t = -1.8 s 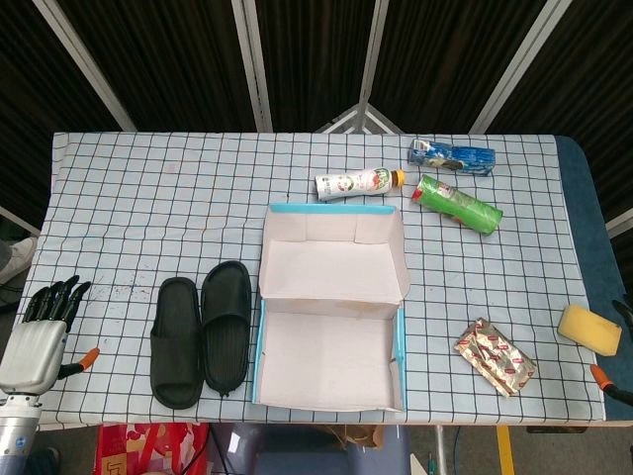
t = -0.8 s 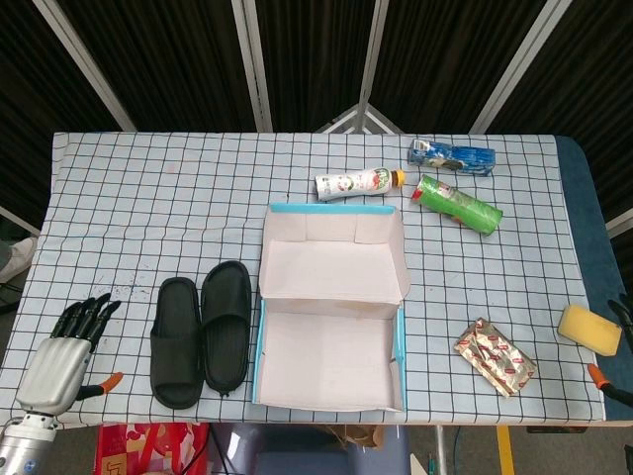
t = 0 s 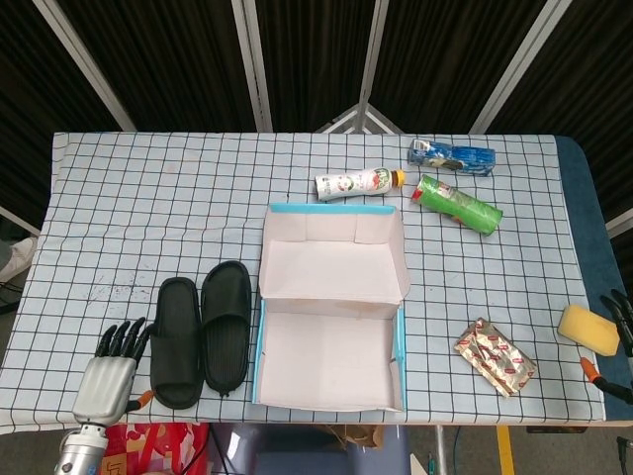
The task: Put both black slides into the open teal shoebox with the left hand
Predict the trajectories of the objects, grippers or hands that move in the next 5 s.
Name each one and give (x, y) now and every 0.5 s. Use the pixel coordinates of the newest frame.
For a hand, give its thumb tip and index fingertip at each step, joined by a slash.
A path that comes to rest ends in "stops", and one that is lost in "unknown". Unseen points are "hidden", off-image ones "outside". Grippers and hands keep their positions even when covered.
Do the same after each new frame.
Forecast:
black slide sandal: (176, 342) (176, 342) (166, 336) (152, 321) (158, 252) (246, 226) (326, 291) (326, 309) (326, 313) (320, 317) (315, 321)
open teal shoebox: (332, 308) (332, 308) (332, 308) (332, 308) (332, 308) (332, 308) (332, 308) (329, 308) (327, 308) (322, 307) (318, 307)
left robot hand: (152, 393)/(154, 325) (172, 392)/(175, 330) (167, 380)/(167, 326) (156, 362)/(150, 315) (154, 310)/(150, 269) (212, 283)/(250, 259) (272, 314)/(333, 309) (279, 323)/(336, 328) (282, 325)/(336, 329) (278, 329)/(333, 332) (274, 333)/(331, 335)

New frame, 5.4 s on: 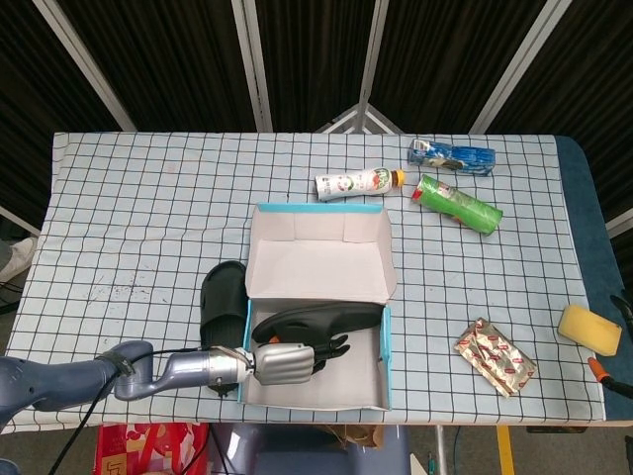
black slide sandal: (224, 327) (224, 327) (224, 327) (224, 327) (224, 327) (224, 327) (224, 327) (224, 327) (223, 326) (213, 322) (196, 285)
left robot hand: (278, 337)/(333, 339) (274, 328)/(326, 325) (271, 319)/(332, 309) (258, 317)/(323, 311) (233, 317)/(285, 290) (196, 322)/(218, 258) (200, 330)/(213, 265) (215, 320)/(226, 260) (218, 324)/(225, 267) (212, 315)/(219, 262) (198, 287)/(216, 237)
right robot hand: (590, 358)/(611, 296) (587, 358)/(608, 296) (587, 359)/(606, 297) (587, 360)/(607, 298) (587, 361)/(607, 298) (583, 361)/(603, 299) stops

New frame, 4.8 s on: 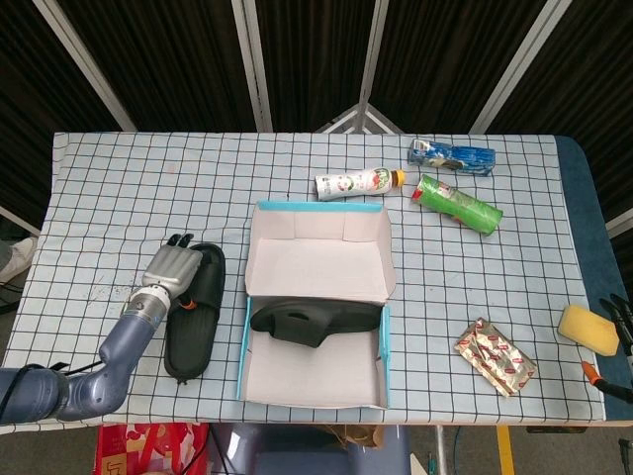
black slide sandal: (195, 312) (223, 269) (346, 316) (357, 347) (345, 359) (336, 367) (326, 370) (315, 373) (308, 374) stops
left robot hand: (195, 306)/(205, 251) (225, 277)/(255, 233) (348, 317)/(401, 287) (367, 347)/(414, 319) (356, 355)/(397, 328) (349, 362)/(389, 338) (343, 366)/(382, 345) (336, 368)/(374, 345) (331, 366)/(369, 343) (321, 362)/(363, 334) (307, 362)/(355, 334)

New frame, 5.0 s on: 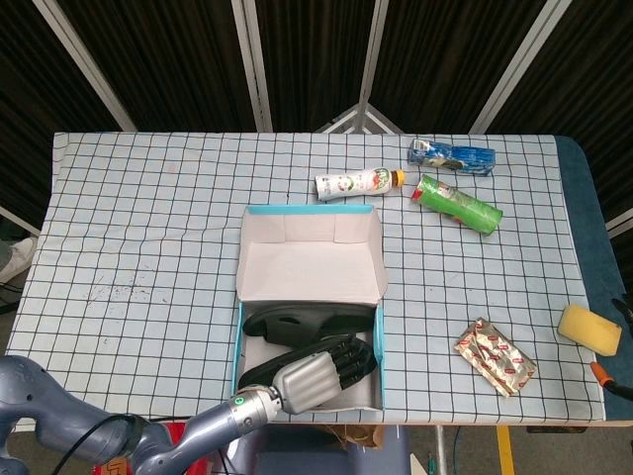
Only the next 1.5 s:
left robot hand: (307, 362)/(355, 334) (270, 374)/(307, 330) (156, 347)/(166, 280) (102, 336)/(80, 266)

